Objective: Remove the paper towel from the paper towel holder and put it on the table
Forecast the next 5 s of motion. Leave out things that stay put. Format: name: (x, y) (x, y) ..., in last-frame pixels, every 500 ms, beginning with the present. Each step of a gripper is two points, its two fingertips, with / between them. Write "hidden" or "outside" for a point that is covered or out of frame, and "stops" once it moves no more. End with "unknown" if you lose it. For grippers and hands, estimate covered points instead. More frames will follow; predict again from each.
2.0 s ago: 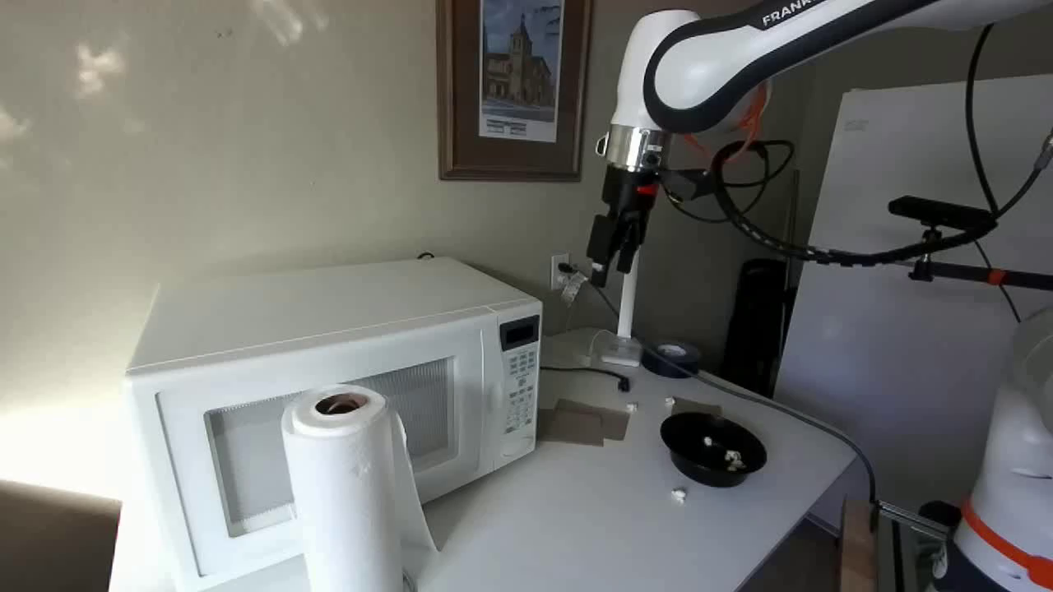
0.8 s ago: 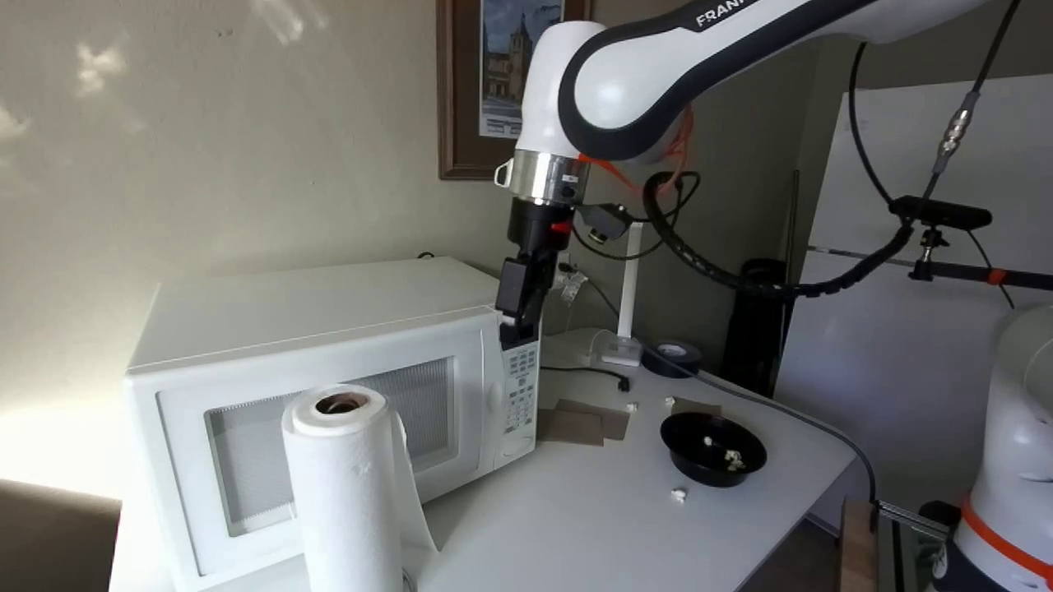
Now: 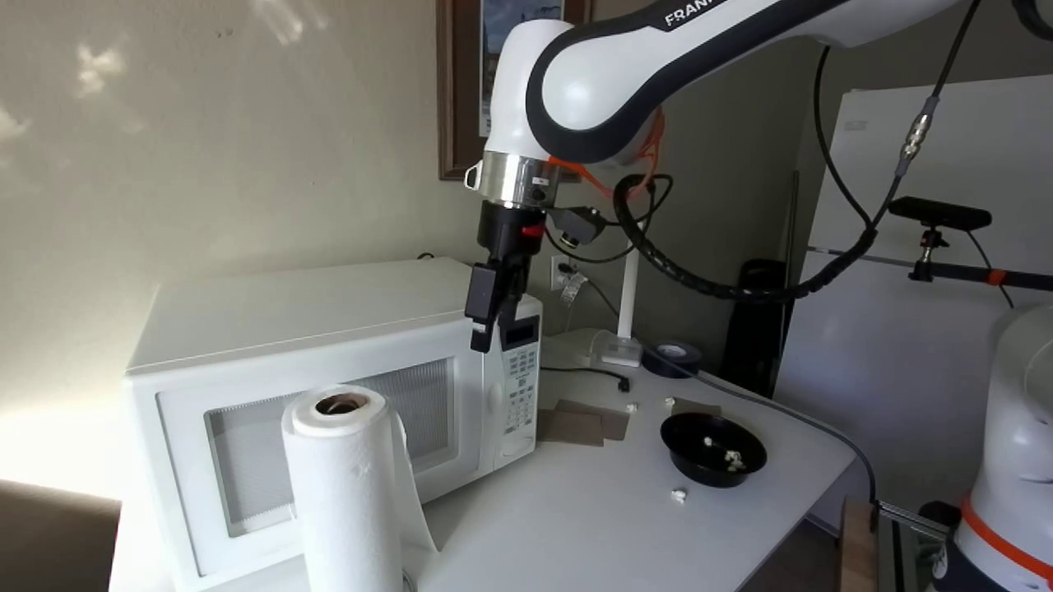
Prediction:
white paper towel roll: (349, 507) (349, 507) (349, 507) (349, 507) (348, 507) (347, 506) (349, 504) (351, 502) (345, 492) (347, 464) (353, 403)
gripper: (505, 327)/(482, 350) (457, 337)/(422, 366) (425, 347)/(383, 377) (404, 356)/(360, 387) (394, 368)/(353, 396) (387, 374)/(353, 398) (381, 384)/(359, 400) (370, 391)/(364, 395) (361, 381)/(355, 386) (362, 342)/(356, 346) (370, 277)/(364, 280)

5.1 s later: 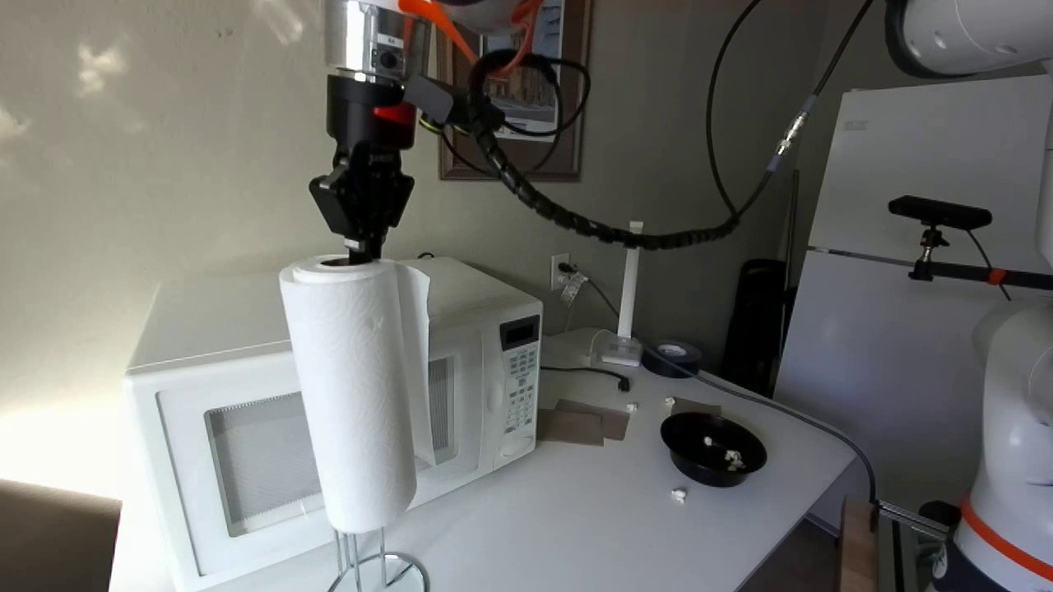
white paper towel roll: (354, 395) (345, 348) (339, 316) (340, 289) (342, 259) (360, 234) (393, 241) (443, 294) (491, 362) (503, 398) (505, 422)
gripper: (369, 269)/(363, 272) (361, 220)/(355, 223) (355, 187)/(348, 189) (358, 158)/(352, 159) (359, 126)/(352, 127) (381, 101)/(375, 101) (412, 100)/(406, 100) (461, 164)/(456, 164) (488, 242)/(485, 245) (519, 289)/(516, 292) (517, 326)/(514, 330)

